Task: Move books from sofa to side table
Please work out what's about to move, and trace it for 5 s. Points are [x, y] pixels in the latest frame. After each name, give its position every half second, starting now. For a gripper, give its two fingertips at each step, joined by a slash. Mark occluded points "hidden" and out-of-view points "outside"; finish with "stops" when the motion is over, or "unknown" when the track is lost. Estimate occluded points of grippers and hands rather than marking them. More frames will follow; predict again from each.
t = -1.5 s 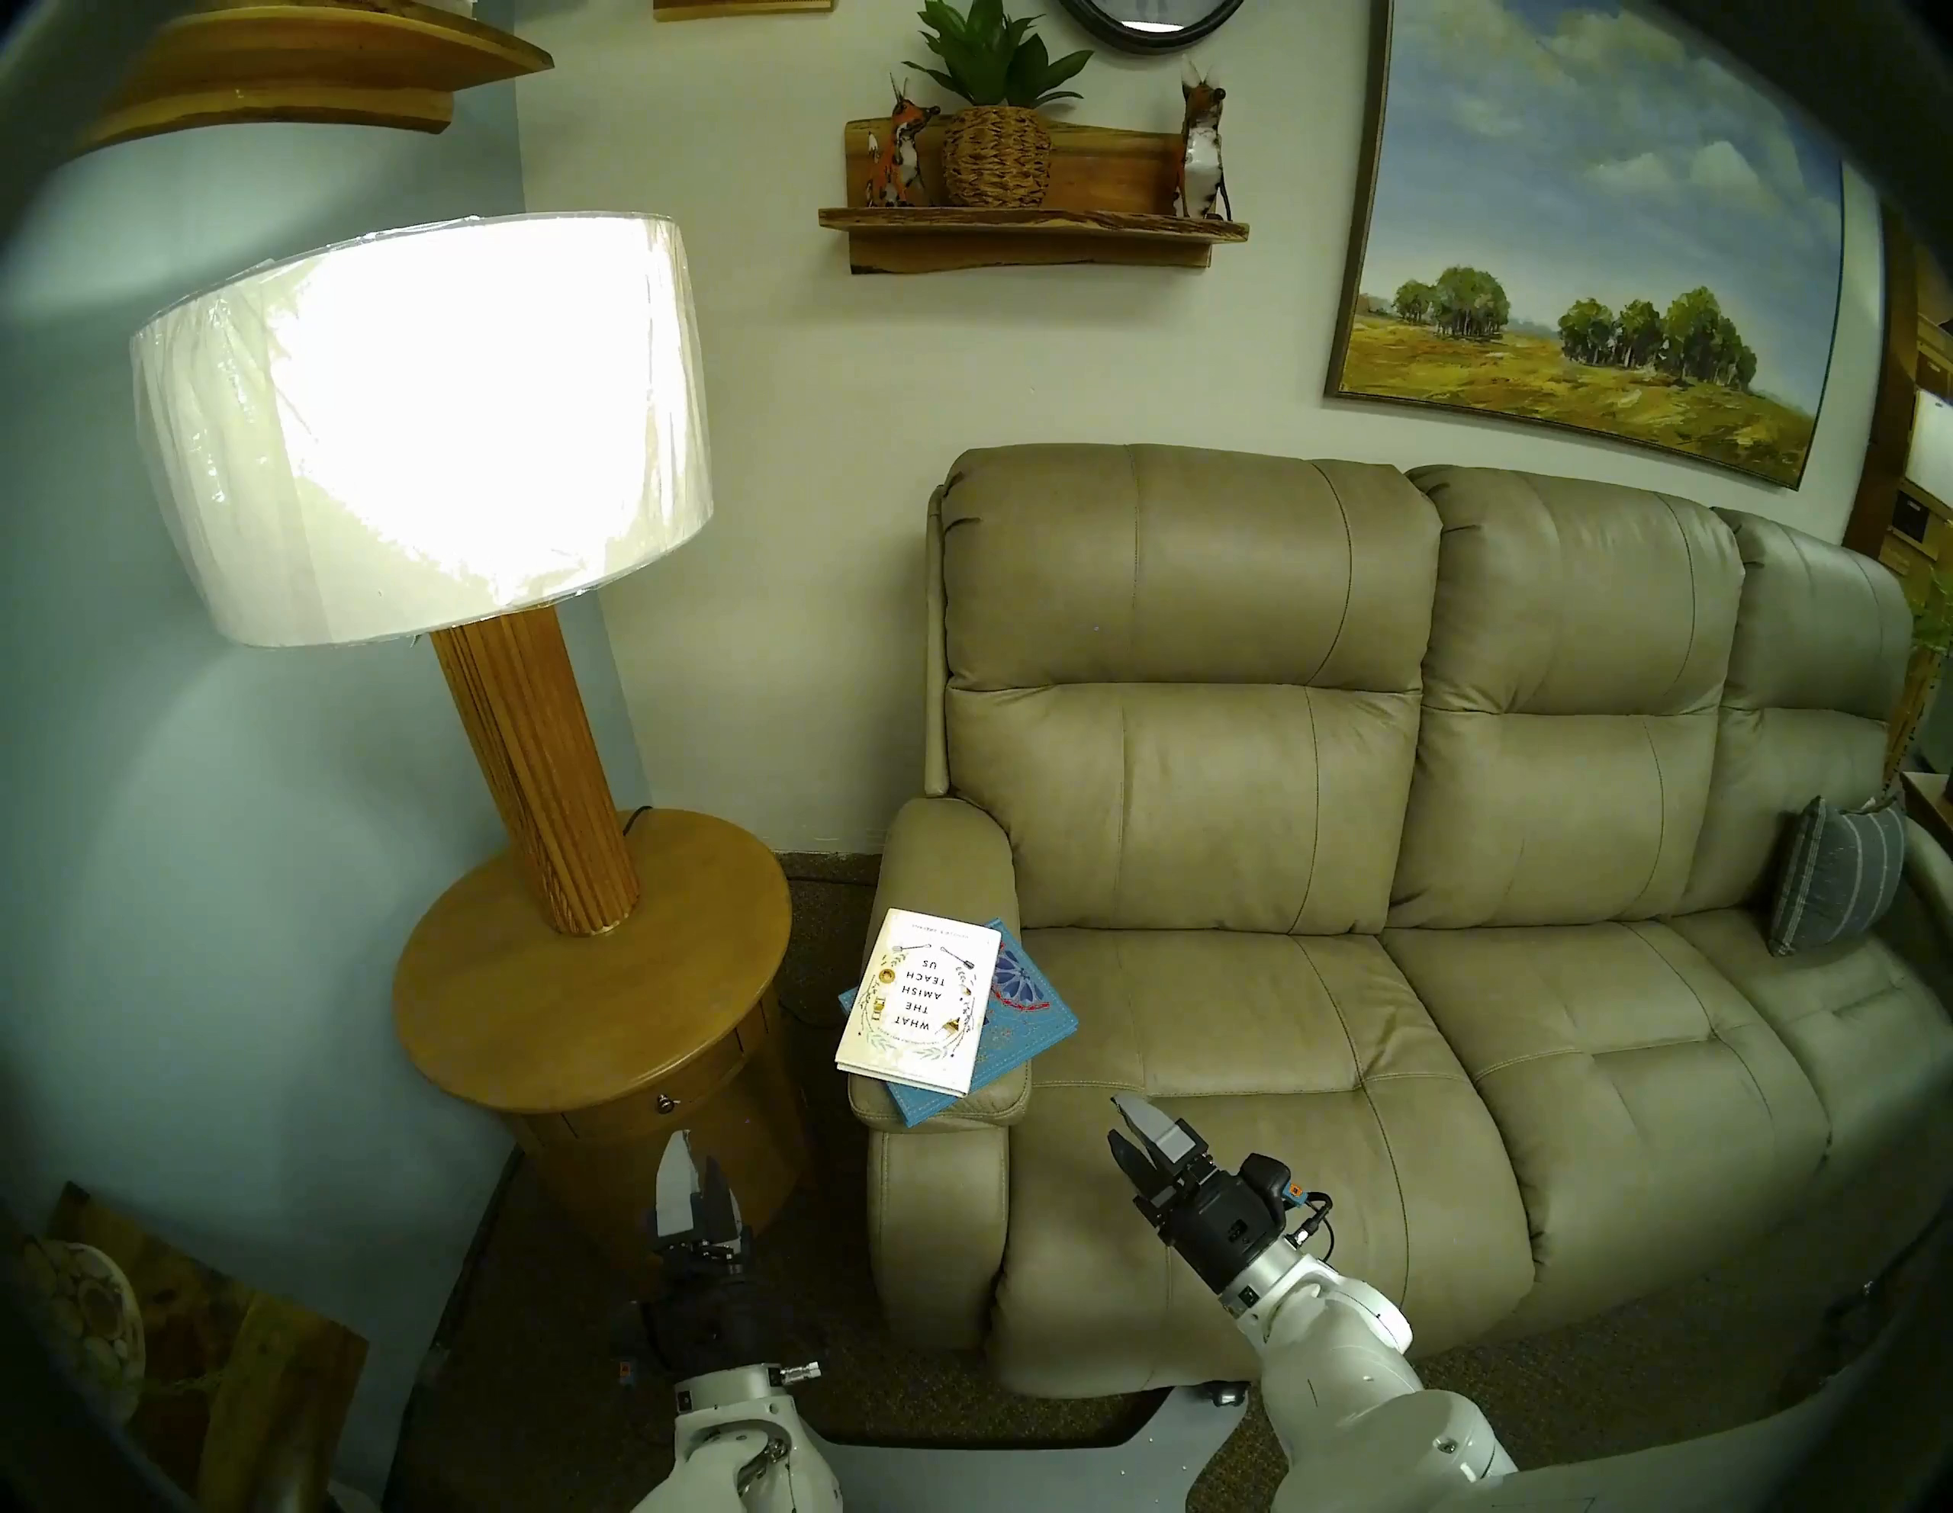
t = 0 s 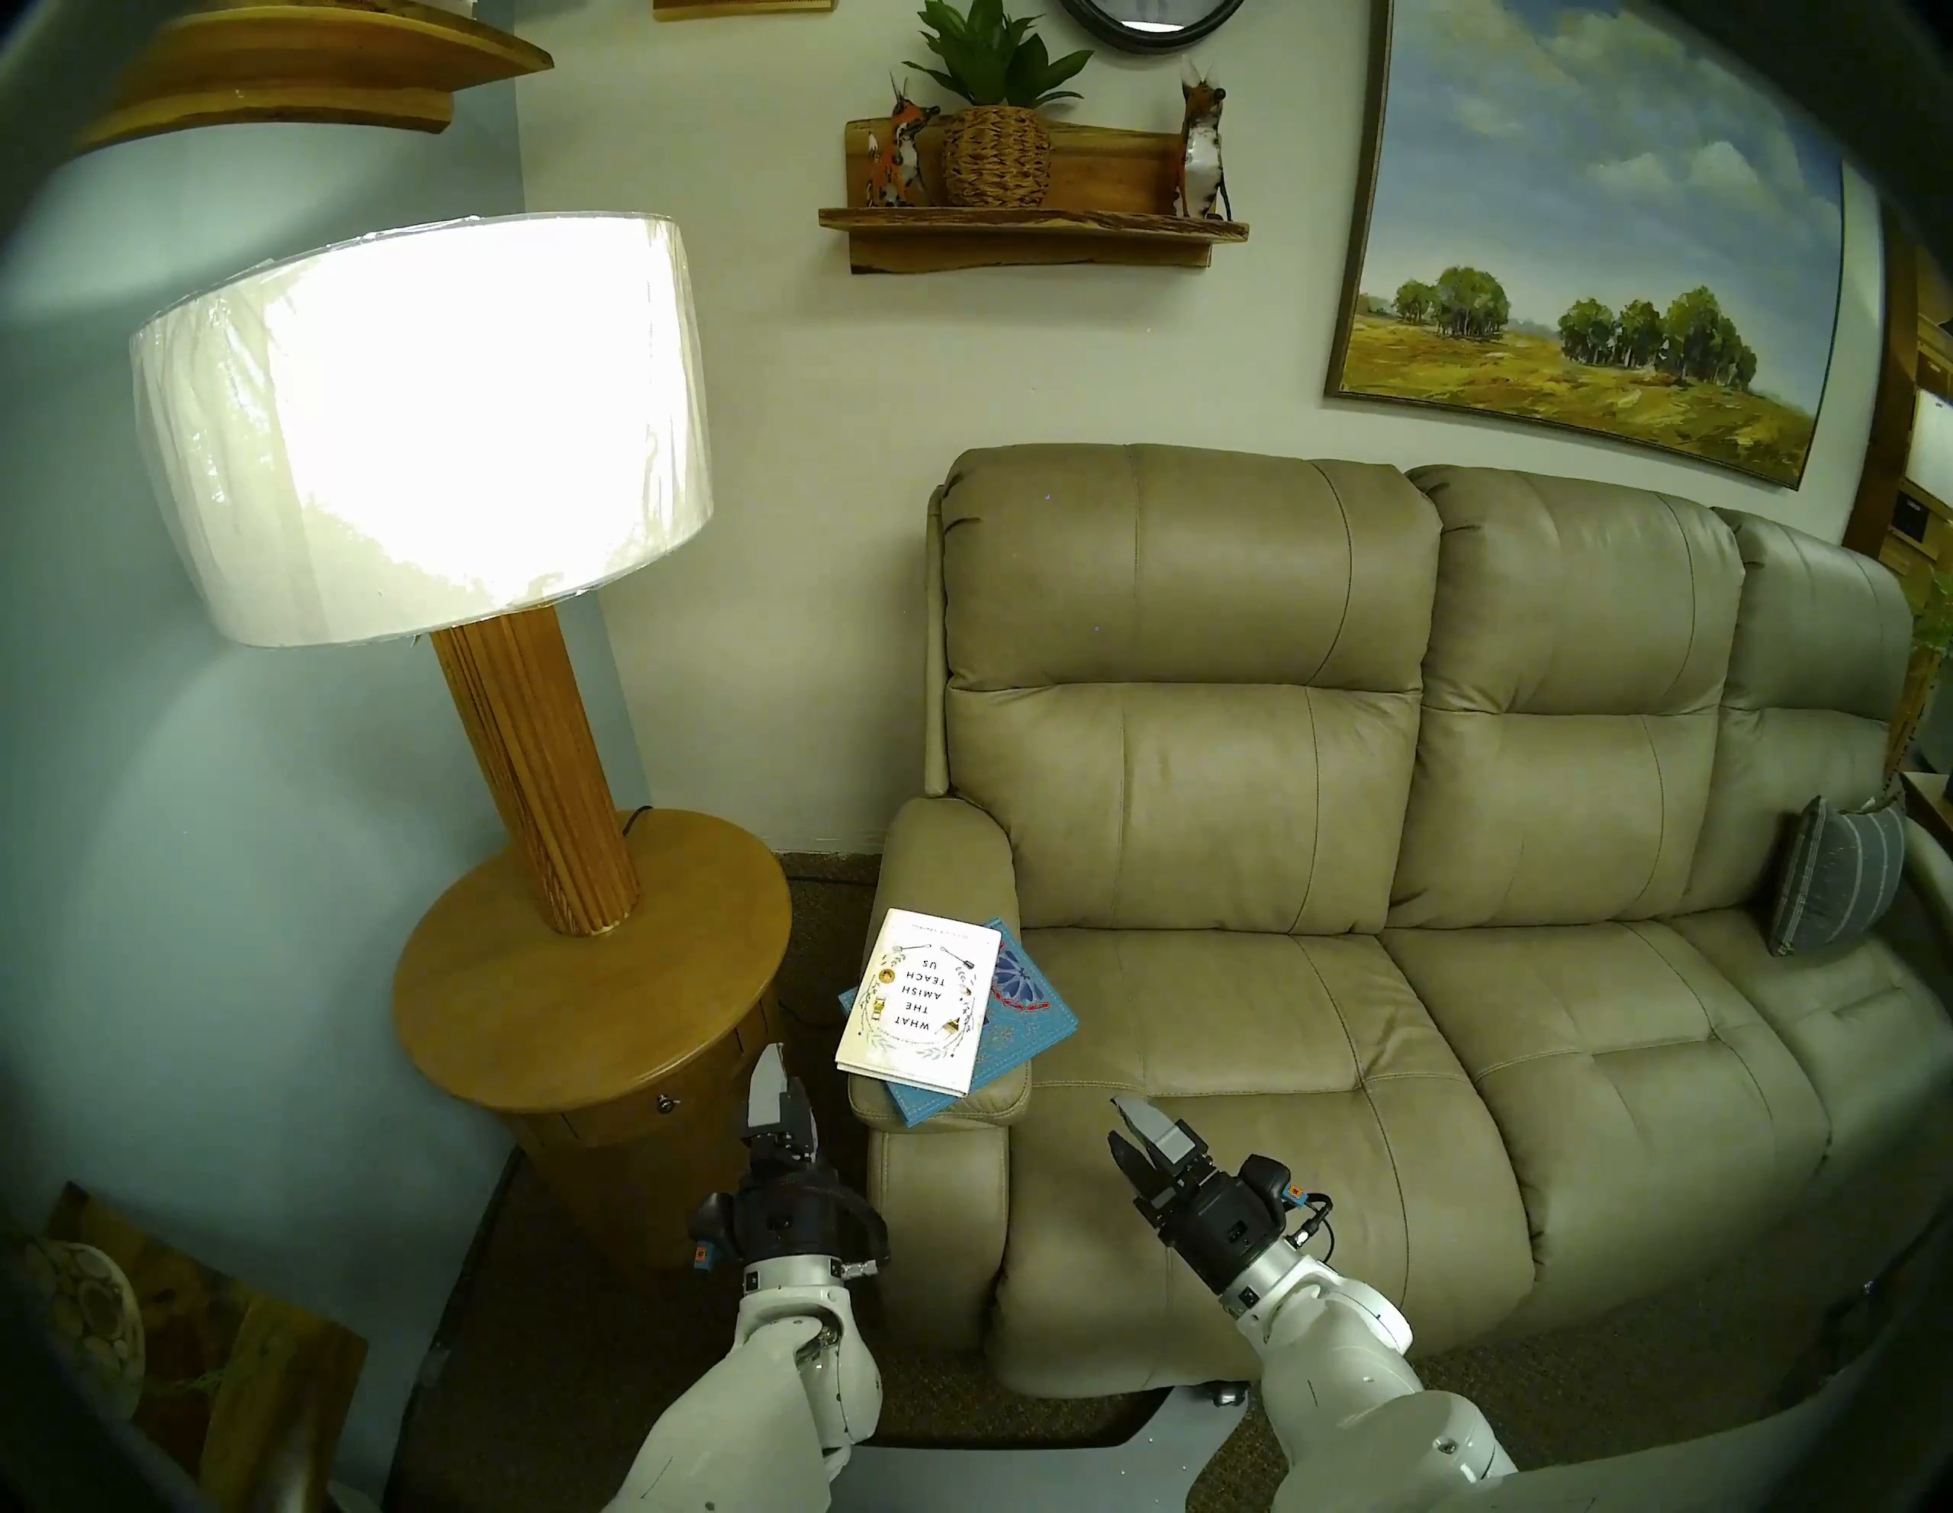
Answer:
white book: [918, 1001] [918, 1001] [918, 1001] [920, 999] [923, 996] [918, 994] [900, 994] [806, 973] [638, 1010] [638, 1030] [636, 1049]
robot's left gripper: [796, 1082]/[772, 1047] [814, 1056]/[795, 1018] [820, 1039]/[804, 995] [835, 1021]/[824, 974] [839, 1018]/[824, 970] [846, 1008]/[837, 983] [816, 1006]/[811, 996] [725, 1003]/[717, 996] [557, 1058]/[547, 1052] [517, 1094]/[506, 1088] [562, 1109]/[549, 1101]

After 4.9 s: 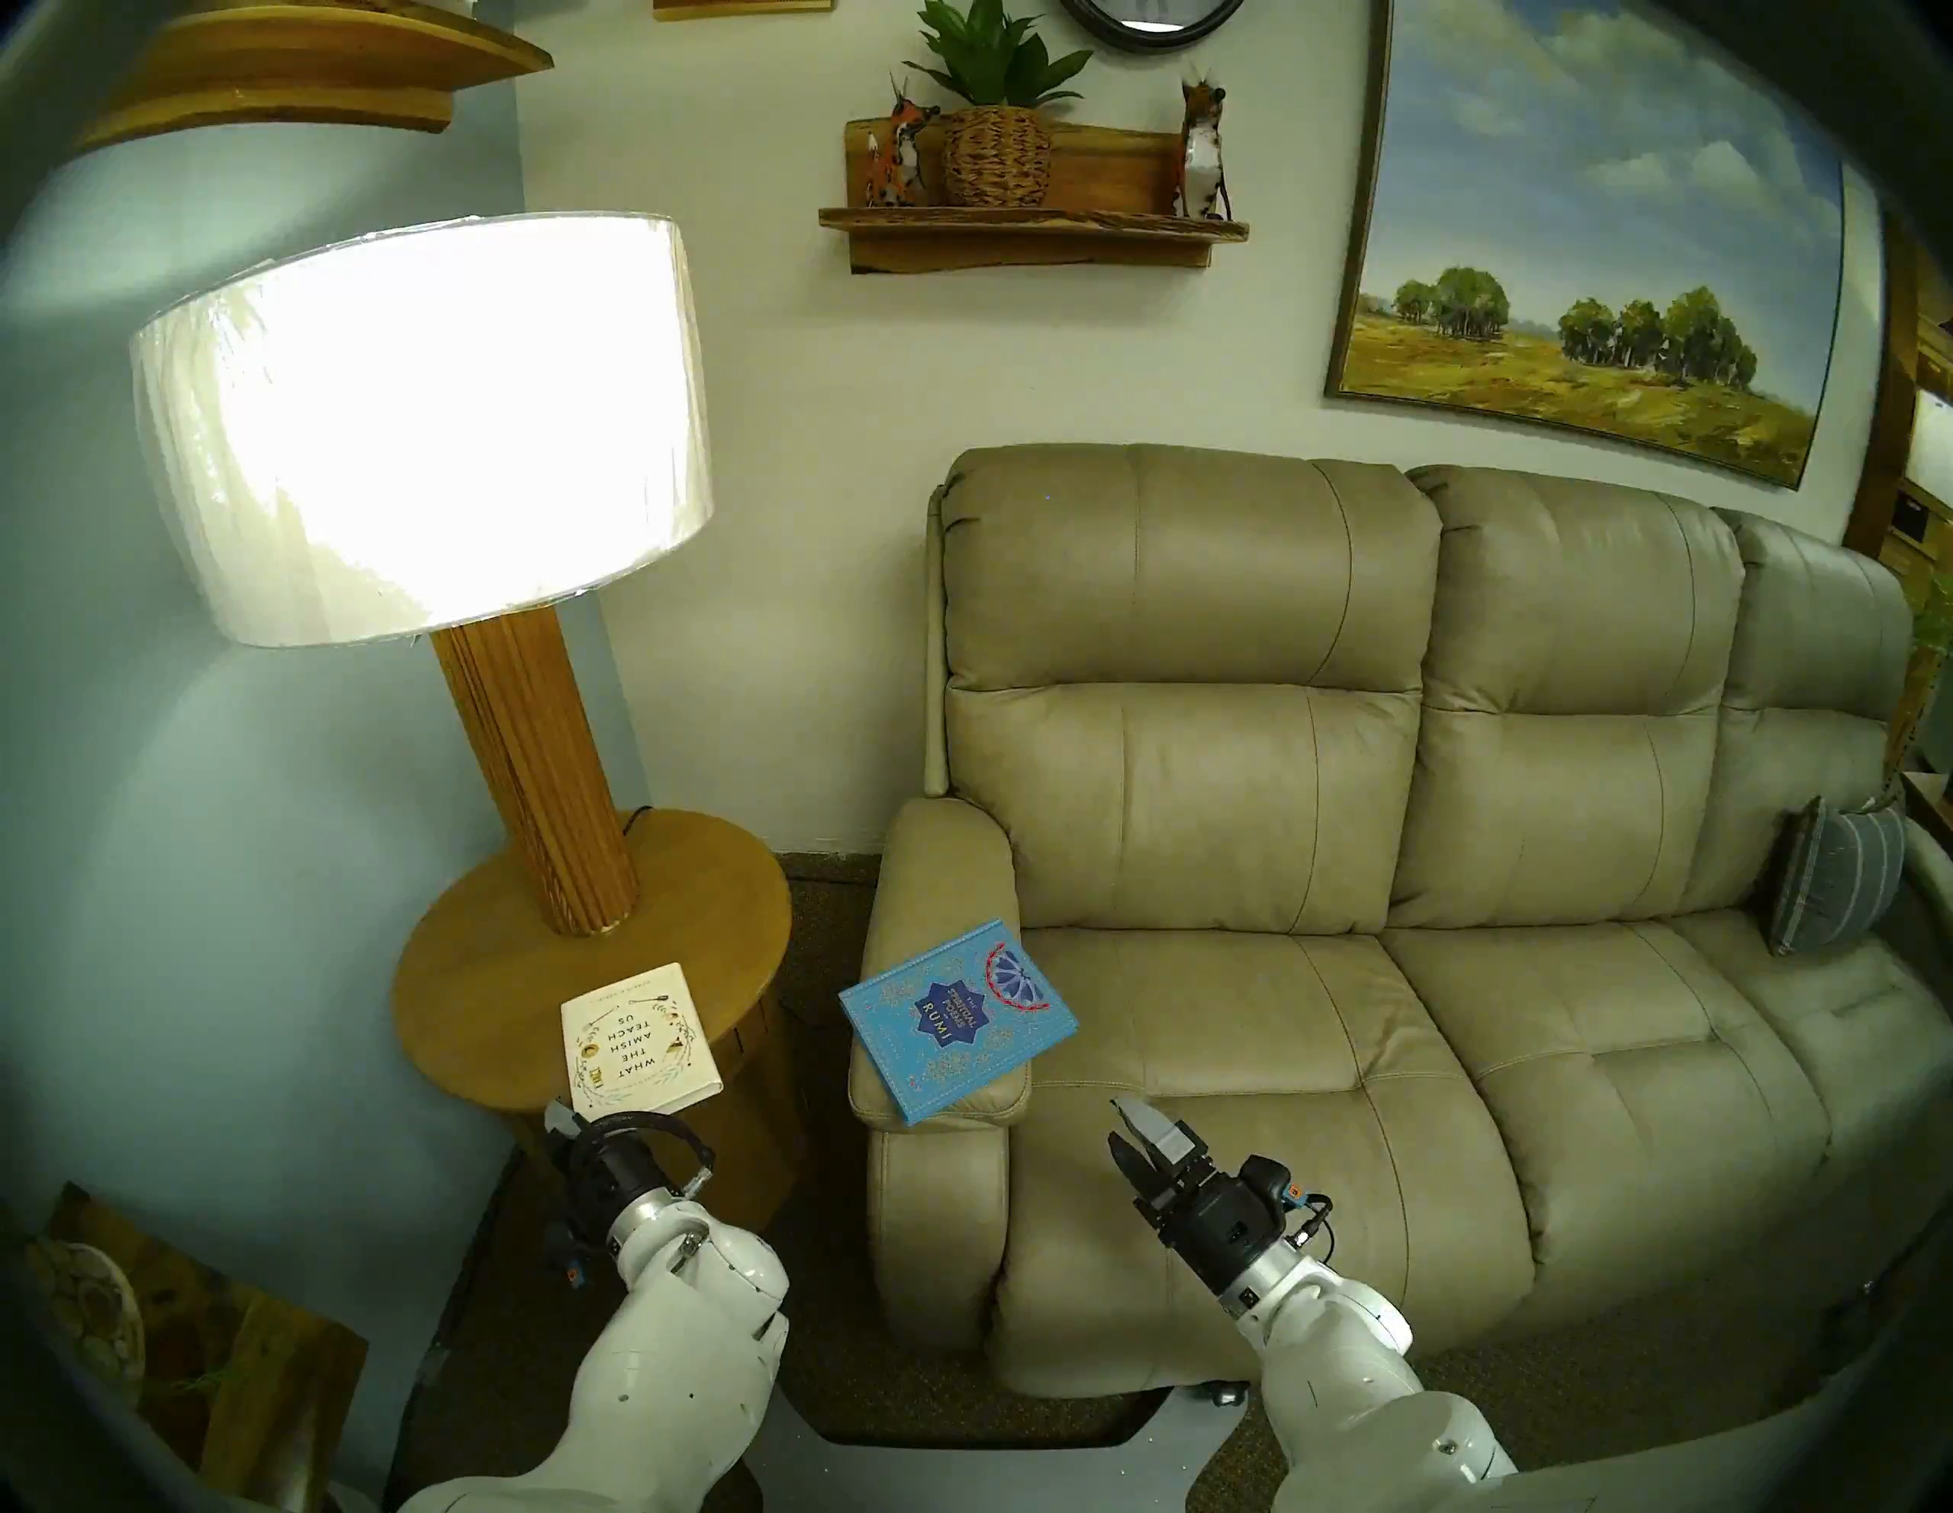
white book: [638, 1046] [628, 1058] [617, 1071] [607, 1083] [615, 1078] [622, 1073] [624, 1062] [621, 1046] [621, 1031] stops
robot's left gripper: [560, 1110]/[548, 1103] [563, 1097]/[505, 1068] [519, 1097]/[466, 1061] [505, 1144]/[477, 1091] [521, 1098]/[499, 1039] [537, 1092]/[520, 1033] [512, 1126]/[500, 1064] [513, 1113]/[509, 1048] [508, 1061]/[517, 996] stops

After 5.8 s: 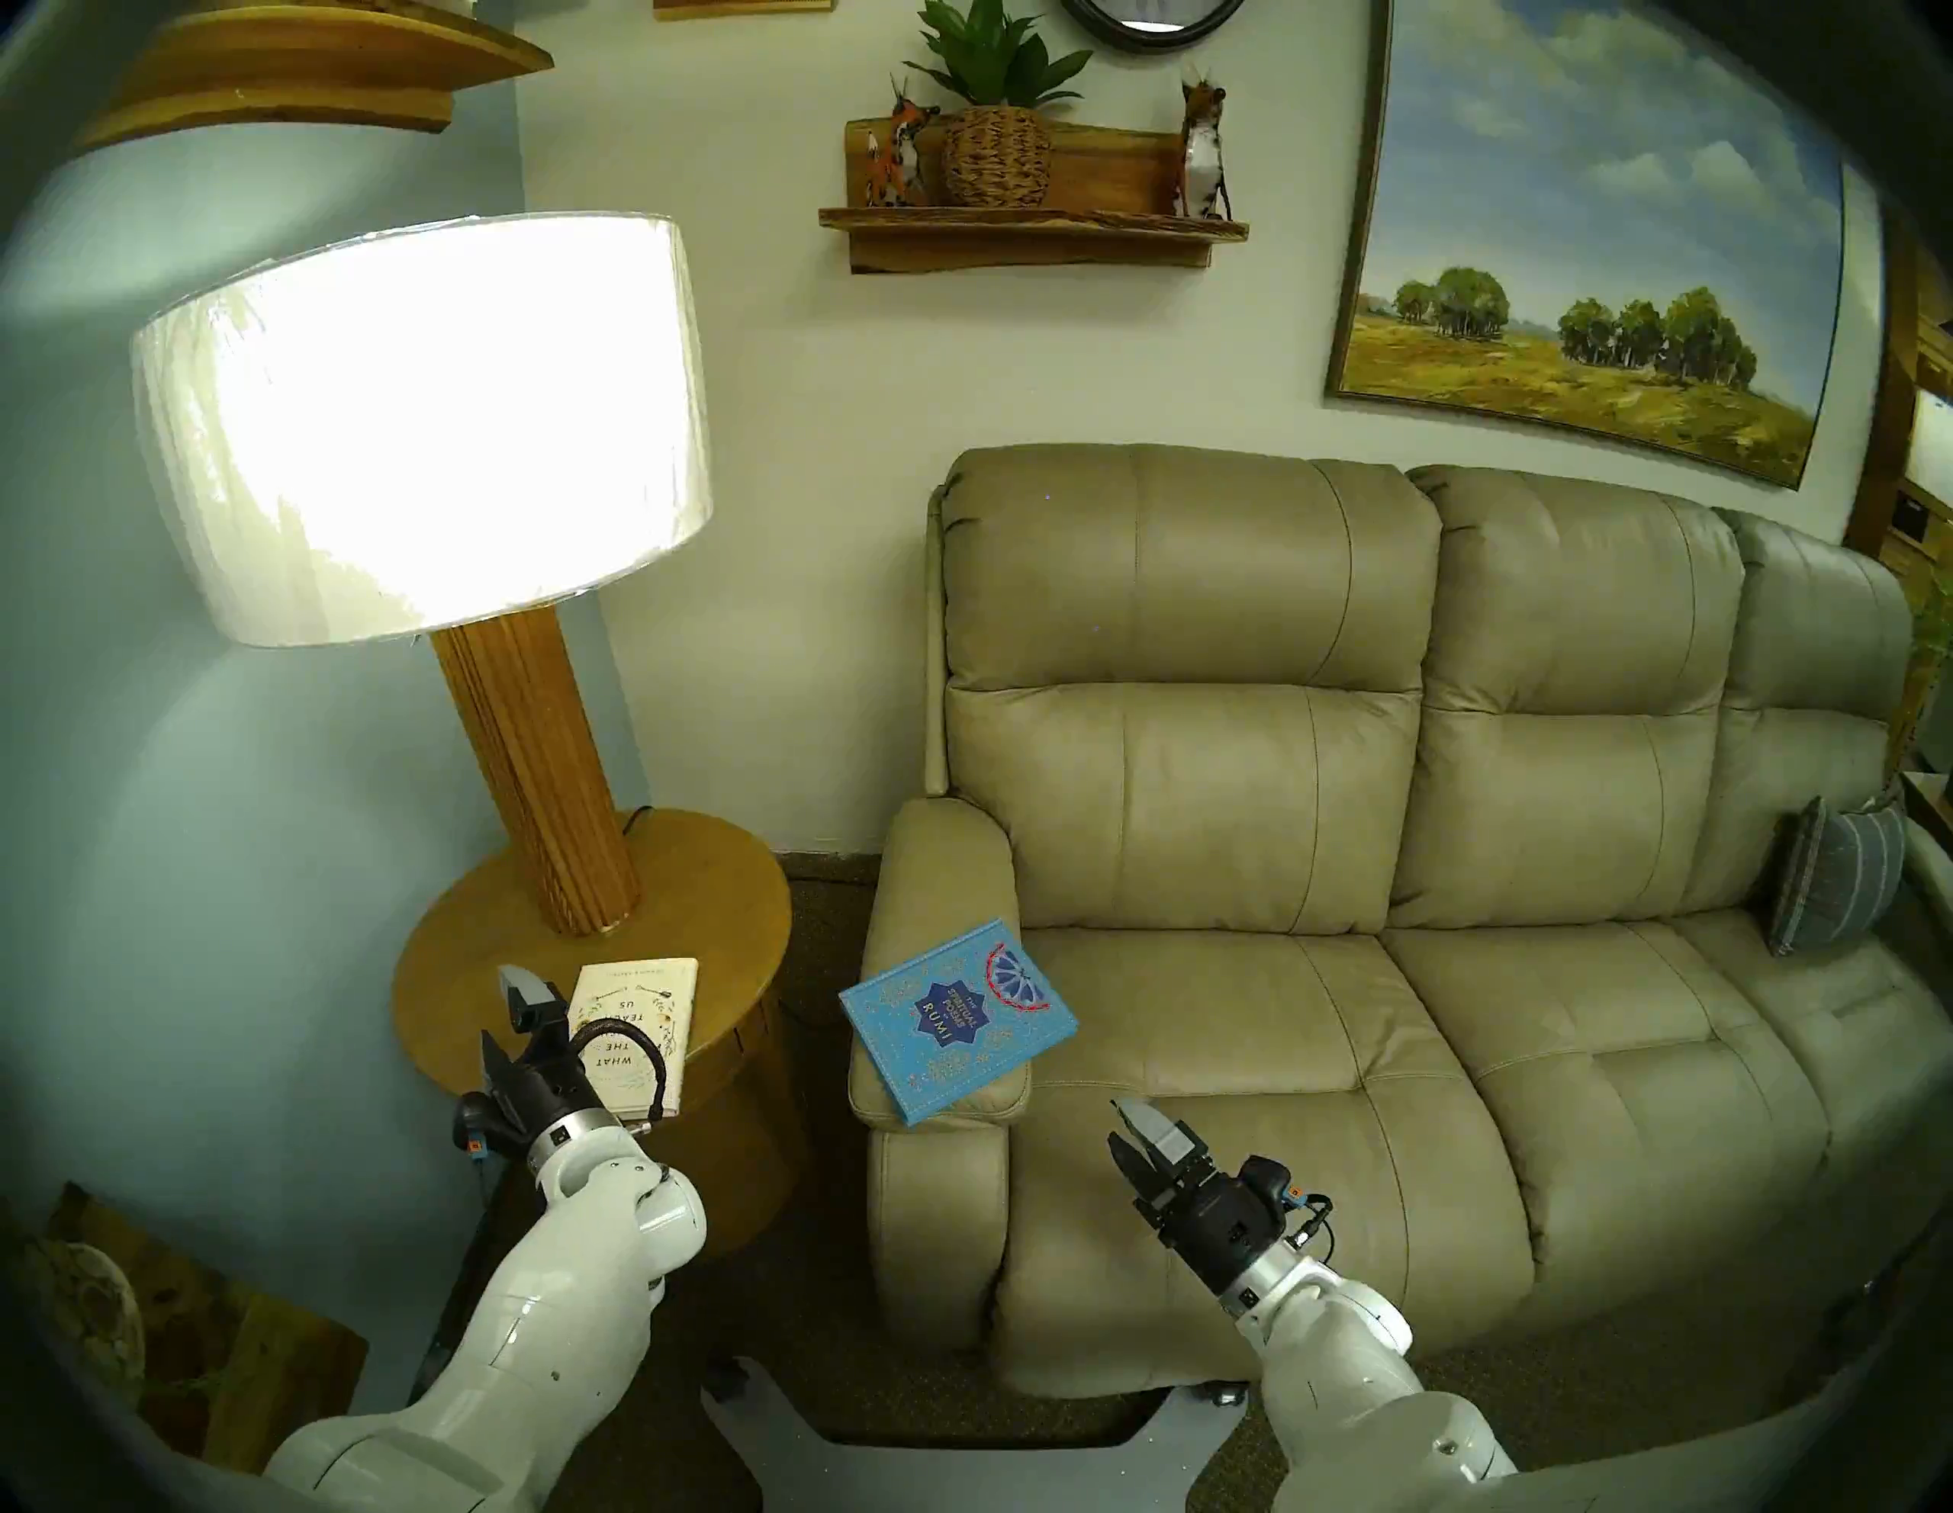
blue book: [958, 1019] [958, 1019] [958, 1019] [958, 1019] [958, 1019] [958, 1019] [958, 1019] [951, 1002] [895, 1018] [828, 1044] [784, 1077]
robot's left gripper: [484, 1034]/[499, 971] [524, 1079]/[518, 1020] [567, 1107]/[539, 1057] [577, 1139]/[526, 1100] [577, 1182]/[519, 1148] [580, 1186]/[530, 1151] [571, 1182]/[521, 1147] [563, 1183]/[510, 1150] [614, 1216]/[567, 1184] [659, 1220]/[615, 1187] [687, 1197]/[646, 1162]
robot's right gripper: [1110, 1134]/[1114, 1100] [1109, 1136]/[1113, 1101] [1045, 1154]/[1041, 1117] [969, 1160]/[962, 1124] [958, 1130]/[947, 1091] [965, 1097]/[952, 1055] [944, 1086]/[933, 1040] [925, 1057]/[923, 1049] [902, 1056]/[899, 1050] [835, 1095]/[832, 1091] [795, 1147]/[793, 1144]

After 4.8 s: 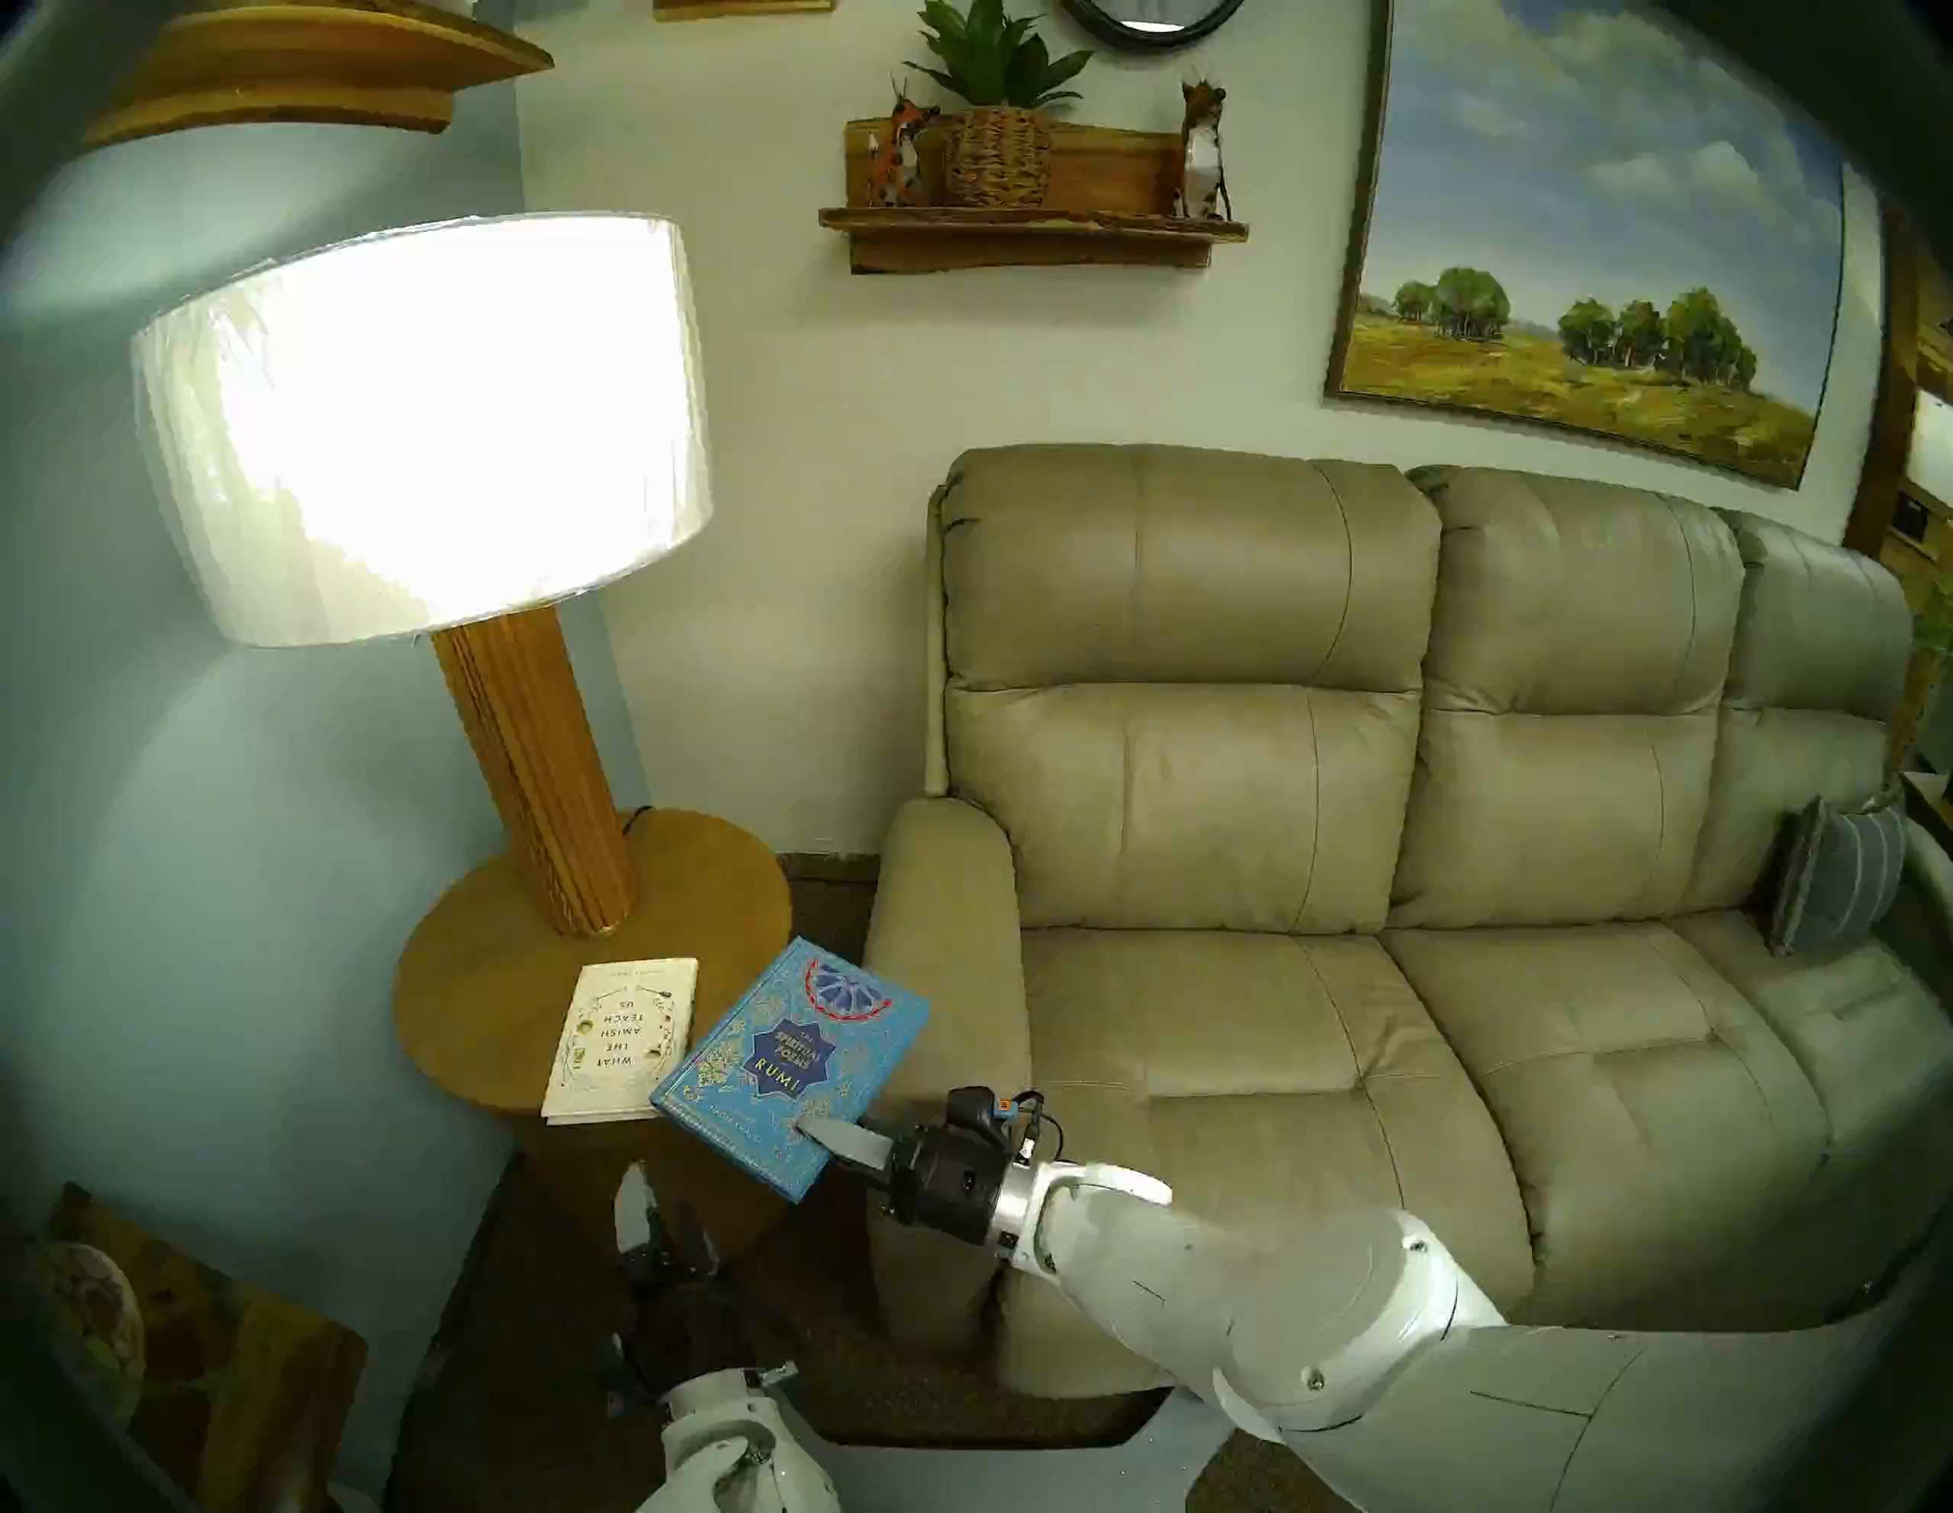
blue book: [790, 1068] [775, 1091] [771, 1102] [750, 1090] [656, 1065] [619, 1034] [622, 1049] stops
robot's left gripper: [679, 1201]/[636, 1167] [675, 1179]/[636, 1144] [692, 1155]/[654, 1117] [631, 1117]/[622, 1111] [543, 1108]/[533, 1102] [514, 1074]/[504, 1064] [518, 1091]/[509, 1078] [489, 1102]/[475, 1080] [494, 1116]/[466, 1057] [469, 1098]/[444, 1034] [456, 1055]/[421, 992]
robot's right gripper: [806, 1132]/[804, 1129] [789, 1165]/[787, 1163] [787, 1180]/[785, 1178] [798, 1174]/[796, 1173] [902, 1146]/[898, 1126] [976, 1149]/[977, 1123] [997, 1147]/[1001, 1118] [1005, 1151]/[1010, 1120] stops

